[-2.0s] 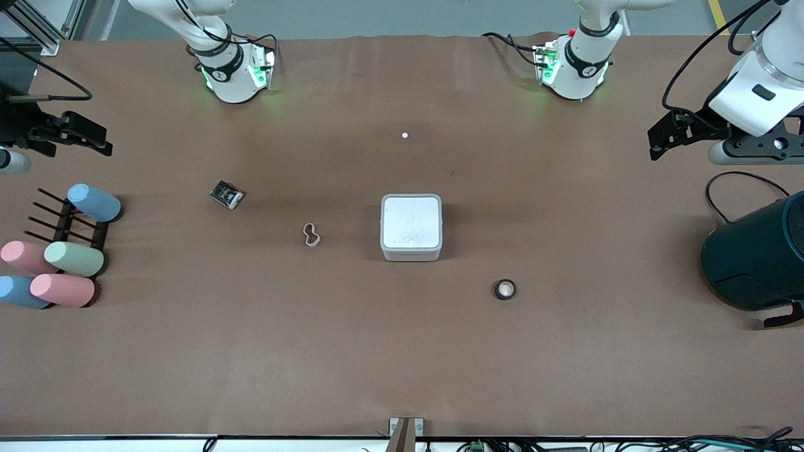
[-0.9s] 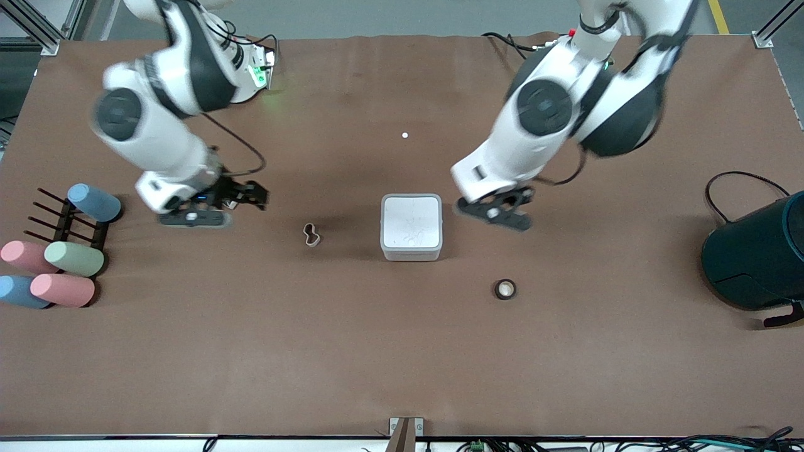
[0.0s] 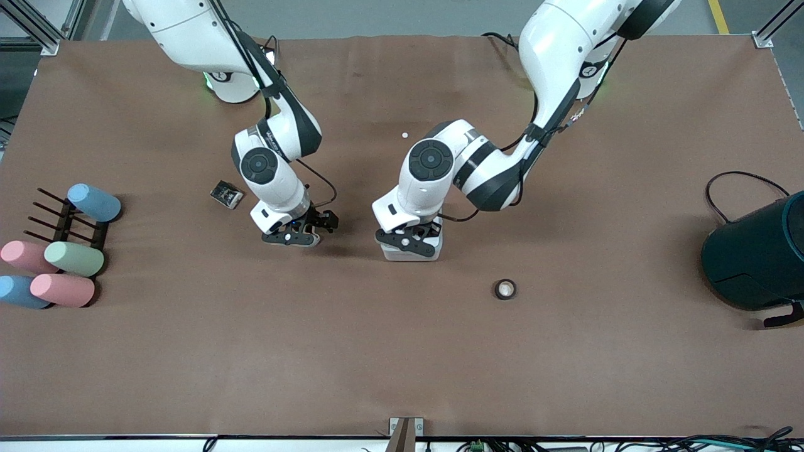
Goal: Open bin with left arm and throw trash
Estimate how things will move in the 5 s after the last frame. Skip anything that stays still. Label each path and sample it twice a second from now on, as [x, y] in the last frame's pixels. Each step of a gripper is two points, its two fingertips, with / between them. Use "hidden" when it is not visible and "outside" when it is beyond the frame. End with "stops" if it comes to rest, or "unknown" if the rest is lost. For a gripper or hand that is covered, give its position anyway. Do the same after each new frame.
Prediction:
pale rubber band: hidden hidden hidden hidden [339, 233] [374, 223] [393, 222] stops
black tape roll: [505, 289] [505, 289] [505, 289] hidden hidden hidden hidden [503, 293] [456, 247] [433, 238] [431, 236]
robot's left gripper: [410, 234]/[410, 234] [410, 236]/[411, 236] [443, 236]/[445, 236] [518, 268]/[543, 277] [490, 271]/[523, 286] [492, 272]/[522, 286] [503, 281]/[522, 290] [504, 282]/[520, 289] [448, 233]/[467, 237] [428, 219]/[445, 222] [428, 224]/[451, 227]
robot's right gripper: [298, 229]/[330, 230] [299, 230]/[327, 232] [305, 234]/[317, 235] [315, 235]/[317, 236] [359, 219]/[361, 220] [402, 210]/[404, 211] [394, 211]/[407, 223] [345, 202]/[367, 227] [236, 213]/[266, 232] [196, 204]/[226, 212] [209, 188]/[237, 196]

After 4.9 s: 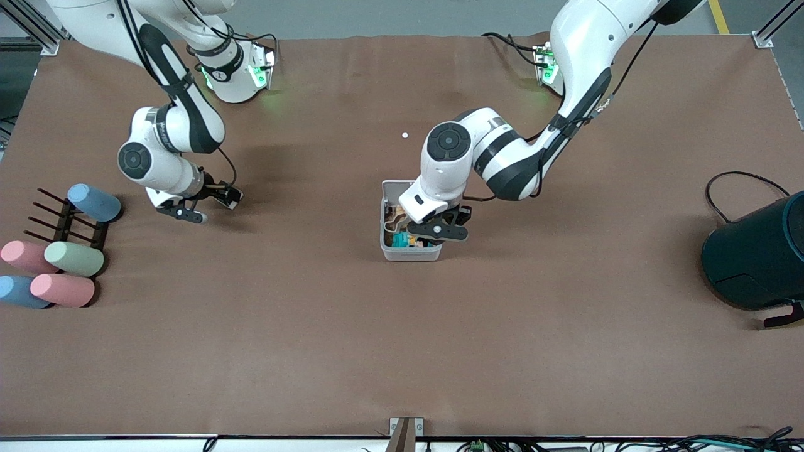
small black packet: [227, 195] [225, 194] [253, 200] [305, 213] [358, 225] [387, 223] [408, 215] [413, 214] stops
robot's left gripper: [429, 223]/[448, 226] [425, 231]/[461, 235] [490, 248]/[532, 245] [575, 221]/[625, 220] [664, 161]/[720, 164] [660, 161]/[714, 165] [664, 166]/[719, 169] stops
robot's right gripper: [208, 191]/[236, 198] [214, 187]/[235, 193] [219, 195]/[231, 201] [293, 200]/[302, 212] [364, 222]/[373, 233] [391, 216]/[401, 227] [405, 202]/[419, 214] [398, 201]/[420, 221] [388, 201]/[414, 226] [282, 216]/[309, 249] [80, 168]/[123, 189]

